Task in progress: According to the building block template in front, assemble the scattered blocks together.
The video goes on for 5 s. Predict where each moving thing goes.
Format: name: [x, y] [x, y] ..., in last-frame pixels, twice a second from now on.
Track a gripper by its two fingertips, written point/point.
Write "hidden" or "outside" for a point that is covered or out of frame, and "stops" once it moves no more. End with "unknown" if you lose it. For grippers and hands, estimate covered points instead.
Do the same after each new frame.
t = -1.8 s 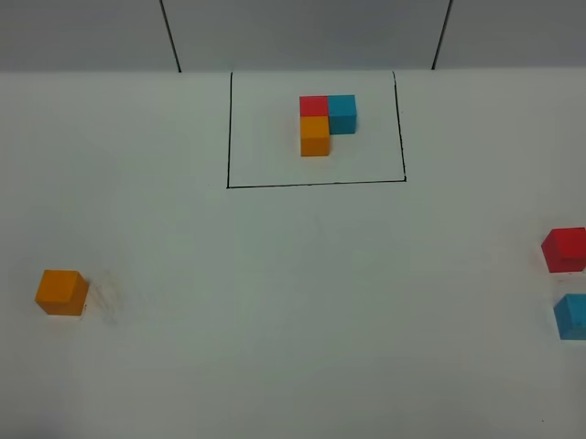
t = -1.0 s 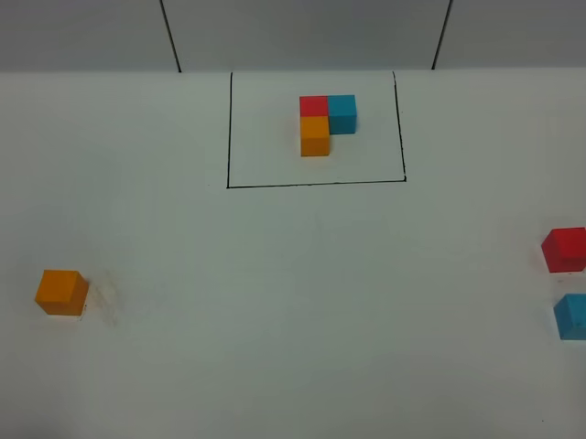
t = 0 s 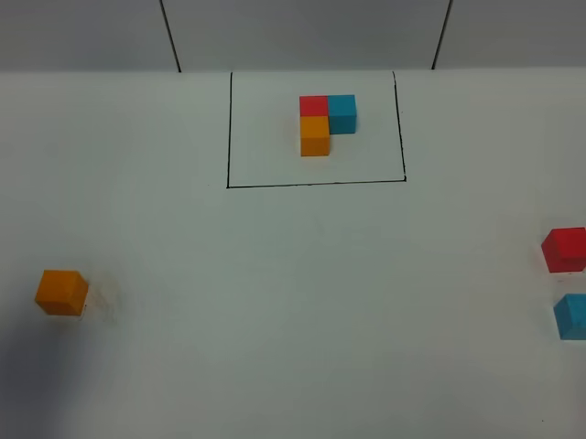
orange cube: [62, 293] [62, 293] [63, 288] [65, 284] [66, 280] [205, 297] [310, 310] hidden hidden [297, 342] [297, 342]
left gripper: outside [35, 247]/[1, 247] [52, 258]/[14, 256] [68, 268]/[28, 265] [84, 278]/[42, 274] [214, 307]/[195, 285] [314, 335]/[312, 299] [316, 351]/[310, 317] [306, 349]/[300, 309] [260, 286]/[254, 230] outside

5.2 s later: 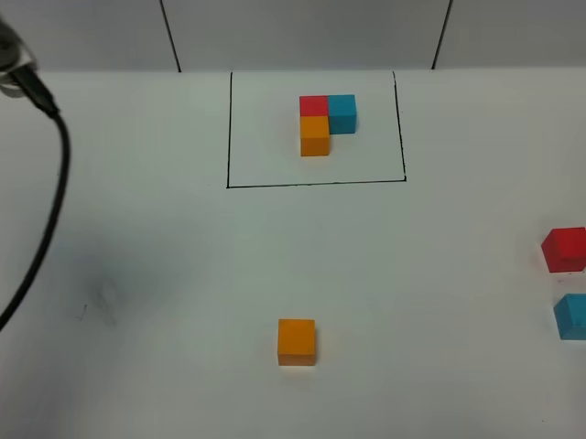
right gripper: outside outside outside outside outside outside outside outside [560, 230]/[584, 228] [550, 240]/[584, 238] [548, 252]/[584, 249]

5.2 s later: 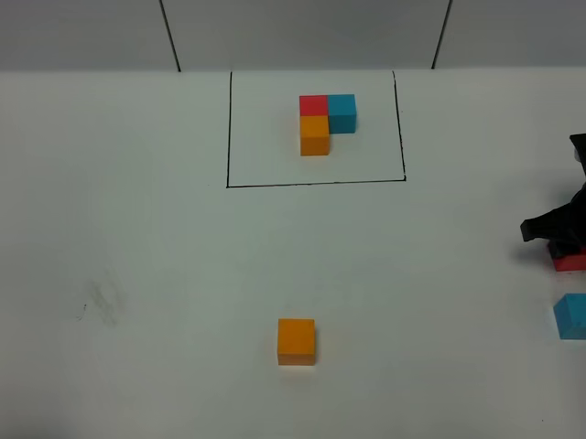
red cube: [571, 249] [487, 243] [403, 238] [334, 250] [299, 278] [295, 294] [299, 301] [303, 305] stops
right gripper: [555, 252]/[584, 250] [469, 245]/[504, 244] [383, 238]/[423, 239] [313, 249]/[355, 251] [279, 279]/[320, 279] [275, 295]/[315, 295] [278, 302]/[319, 302] [282, 305]/[323, 305] [255, 294]/[352, 288] [402, 188]/[472, 174] [549, 95]/[584, 78]

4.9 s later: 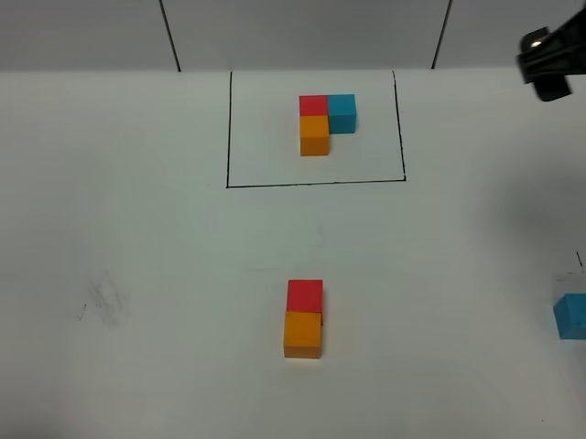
blue cube: [577, 316] [577, 316] [577, 316] [577, 316] [577, 316] [576, 316] [556, 314] [488, 302] [413, 297] [380, 292] [361, 295]
right gripper: [549, 95]/[584, 78] outside outside [584, 302]/[584, 302] [563, 311]/[584, 311] [549, 315]/[584, 314] [540, 321]/[569, 315] [477, 317]/[497, 292] [410, 317]/[419, 280] [379, 310]/[383, 274] [359, 312]/[364, 277]

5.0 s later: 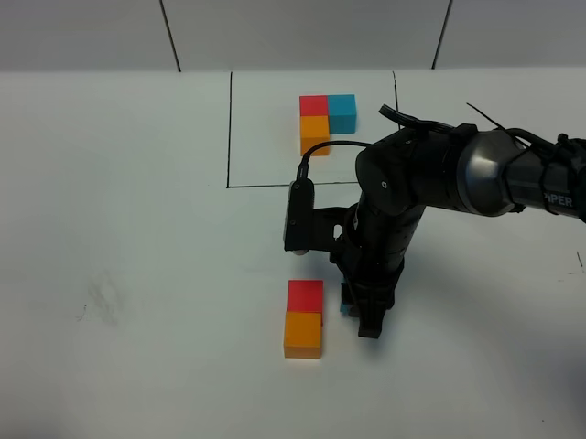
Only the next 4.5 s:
blue cube: [360, 295] [350, 296] [342, 299] [341, 303] stops
right gripper: [358, 313]/[363, 277] [348, 314]/[353, 278] [342, 318]/[347, 280] [342, 324]/[347, 284] [345, 318]/[353, 263] outside outside outside outside outside

